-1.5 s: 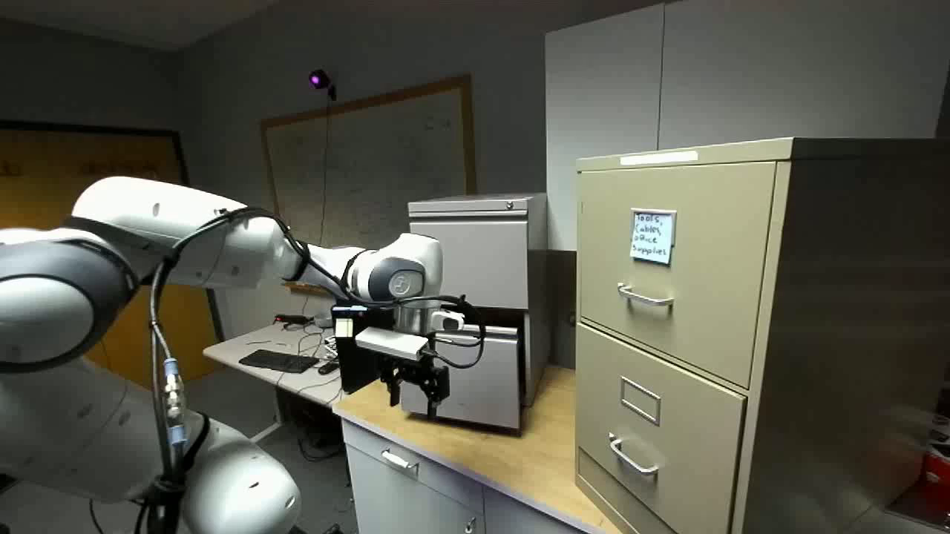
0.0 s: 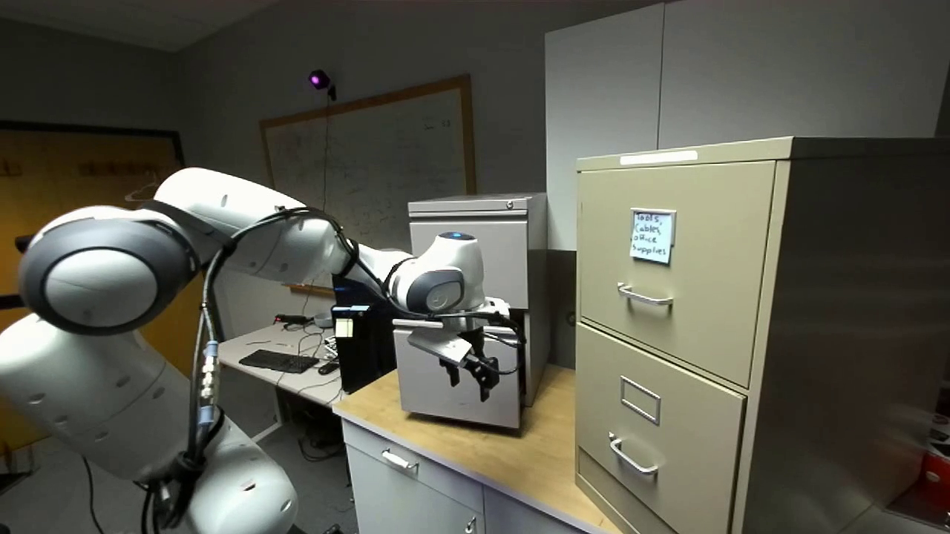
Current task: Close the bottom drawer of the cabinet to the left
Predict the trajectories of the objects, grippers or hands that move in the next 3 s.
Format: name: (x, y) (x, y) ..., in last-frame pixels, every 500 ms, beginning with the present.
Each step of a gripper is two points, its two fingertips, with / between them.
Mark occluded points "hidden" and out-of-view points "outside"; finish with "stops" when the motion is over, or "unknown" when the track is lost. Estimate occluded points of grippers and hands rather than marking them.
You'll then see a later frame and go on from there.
grey metal drawer: (469, 366) (469, 366) (469, 366) (471, 362) (475, 357) (480, 353) (482, 350)
gripper: (485, 399)/(456, 386) (494, 362)/(483, 356) (498, 349)/(498, 349) (503, 338)/(503, 338) (505, 334)/(505, 334) (509, 328)/(508, 328) (511, 324)/(511, 324)

